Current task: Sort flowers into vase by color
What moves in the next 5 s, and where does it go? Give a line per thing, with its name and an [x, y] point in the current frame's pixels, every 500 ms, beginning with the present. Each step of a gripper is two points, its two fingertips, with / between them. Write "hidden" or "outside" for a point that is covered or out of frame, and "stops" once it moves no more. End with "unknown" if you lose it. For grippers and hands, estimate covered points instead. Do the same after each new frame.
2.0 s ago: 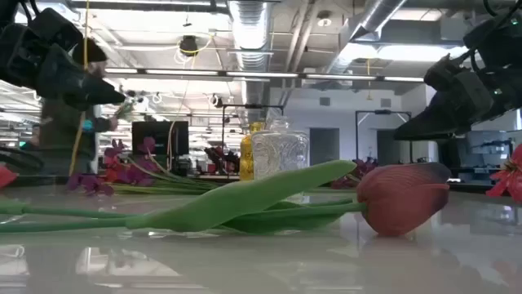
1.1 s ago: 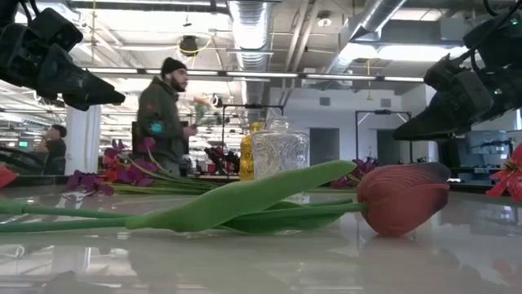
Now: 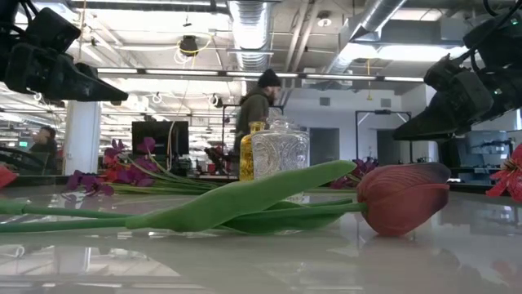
purple flower bunch: [351, 179] [351, 179] [351, 179] [351, 179] [351, 179] [351, 179] [351, 179] [349, 179] [342, 150] [308, 51] [288, 31]
robot's left gripper: [126, 98]/[117, 99] [127, 96]/[118, 101] [131, 82]/[126, 74] [137, 63]/[137, 47] [166, 80]/[168, 70] [182, 91]/[186, 87] [182, 97]/[184, 96] [182, 95]/[184, 97] [185, 86]/[188, 87] [183, 96]/[188, 93] [187, 88]/[192, 80]
robot's right gripper: [394, 133]/[393, 137] [384, 116]/[384, 119] [380, 99]/[380, 101] [368, 93]/[366, 96] [344, 92]/[347, 95] [356, 148]/[372, 154] [356, 183]/[379, 187] [354, 194]/[379, 196] [355, 160]/[356, 160] [309, 52]/[309, 52] [273, 59]/[273, 60]

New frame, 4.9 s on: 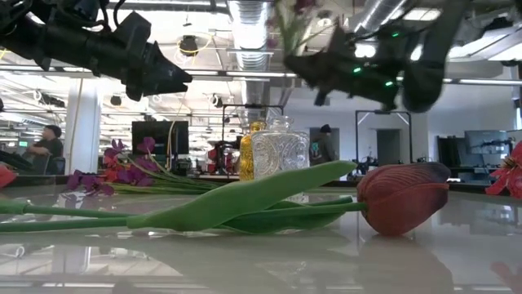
purple flower bunch: [291, 31] [274, 32] [259, 43] [250, 65] [247, 76] stops
purple flower bunch: [142, 176] [142, 176] [142, 176] [142, 176] [142, 176] [142, 176] [142, 176] [142, 176] [142, 176] [144, 174] [128, 170]
robot's left gripper: [188, 87]/[192, 80] [187, 89]/[191, 82] [186, 90]/[191, 83] [185, 93]/[190, 86] [185, 93]/[190, 87] [186, 95]/[183, 86] [194, 120]/[188, 118] [181, 138]/[175, 140] [169, 125]/[164, 125] [171, 123]/[166, 123] [171, 110]/[172, 112]
robot's right gripper: [281, 60]/[281, 61] [261, 58]/[261, 59] [257, 73]/[257, 73] [248, 92]/[251, 98] [289, 101]/[290, 108] [309, 96]/[301, 107] [286, 80]/[281, 95] [227, 102]/[233, 112] [199, 167]/[212, 167] [209, 196]/[217, 193] [197, 170]/[197, 170]

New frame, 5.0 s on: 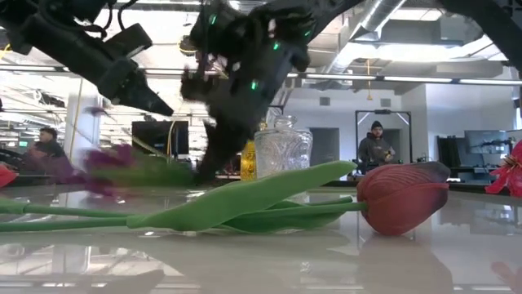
purple flower bunch: [128, 170] hidden [313, 12] [290, 30] [270, 48] [261, 57] [255, 63] [245, 74] stops
robot's left gripper: [171, 110]/[172, 112] [166, 101]/[168, 103] [169, 105]/[171, 107] [170, 107]/[170, 107] [169, 107]/[170, 107] [169, 108]/[169, 109] [168, 110]/[168, 110] [168, 110]/[168, 110] [174, 100]/[181, 101] [167, 107]/[178, 106] [203, 103]/[203, 103]
robot's right gripper: [197, 170]/[197, 170] outside [306, 34]/[306, 35] [270, 63]/[270, 63] [267, 63]/[268, 64] [257, 75]/[258, 76] [253, 80]/[259, 86] [281, 86]/[287, 89] [307, 74]/[310, 79] [306, 72]/[309, 77] [305, 69]/[307, 74]

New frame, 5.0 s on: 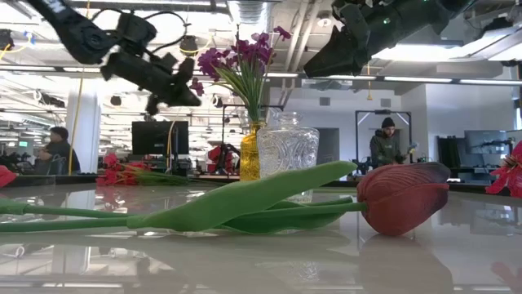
red tulip with dark tip: [273, 204] [273, 204] [273, 204] [273, 204] [273, 204] [273, 204] [273, 204] [257, 202] [261, 204] stops
red tulip: [65, 211] [65, 211] [65, 211] [65, 211] [65, 211] [65, 211] [65, 211] [63, 210] [38, 184] [126, 107] [222, 49]
robot's left gripper: [203, 103]/[203, 103] [239, 57]/[239, 57] [229, 40]/[229, 40] [174, 67]/[174, 67] [115, 54]/[115, 54] [109, 97]/[97, 89] [116, 186]/[71, 176] [86, 227]/[37, 240] [77, 213]/[76, 213] [189, 103]/[189, 103] [272, 35]/[272, 35]
robot's right gripper: [305, 69]/[307, 74] [305, 68]/[308, 74] [307, 72]/[309, 77] [335, 81]/[332, 86] [348, 70]/[342, 77] [351, 57]/[344, 67] [355, 60]/[347, 70] [367, 75]/[357, 82] [368, 76]/[359, 83] [345, 35]/[338, 50] [317, 40]/[317, 61]

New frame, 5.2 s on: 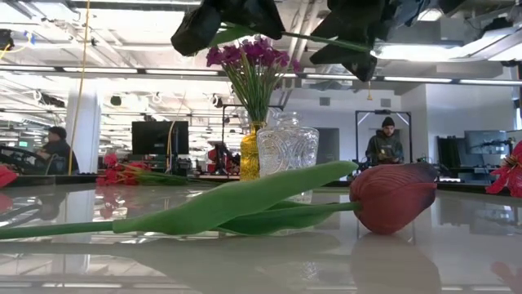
red tulip: [254, 33] [261, 38] [268, 42] [271, 42] [273, 40] [275, 39] [336, 20] hidden [312, 7] [317, 8] [321, 10]
robot's left gripper: [281, 32]/[281, 32] [284, 36]/[284, 36] [284, 40]/[284, 40] [281, 37]/[281, 37] [280, 36]/[280, 36] [269, 10]/[266, 26] [271, 44]/[274, 43] outside outside outside outside
robot's right gripper: [313, 39]/[313, 61] [304, 27]/[303, 50] [307, 22]/[305, 46] [308, 31]/[307, 41] [308, 38]/[308, 38] [314, 51]/[314, 51] [320, 2]/[320, 2] outside outside outside outside

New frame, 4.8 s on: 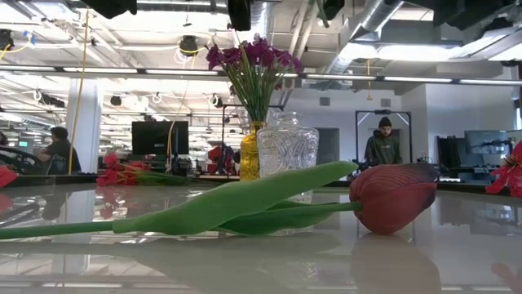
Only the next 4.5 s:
red tulip: [321, 10] hidden hidden hidden [298, 33] [288, 29] [280, 22] [274, 27] [273, 32] [272, 36]
robot's left gripper: outside outside outside [311, 23]/[311, 23] [295, 59]/[295, 59] [289, 59]/[289, 59] [280, 36]/[280, 36] [276, 52]/[276, 52] [272, 63]/[272, 63] [271, 66]/[271, 66]
robot's right gripper: outside outside outside [394, 10]/[382, 24] [403, 25]/[390, 39] [407, 36]/[393, 49] [405, 30]/[392, 44] [410, 25]/[395, 41] [412, 21]/[396, 37] [412, 21]/[396, 37]

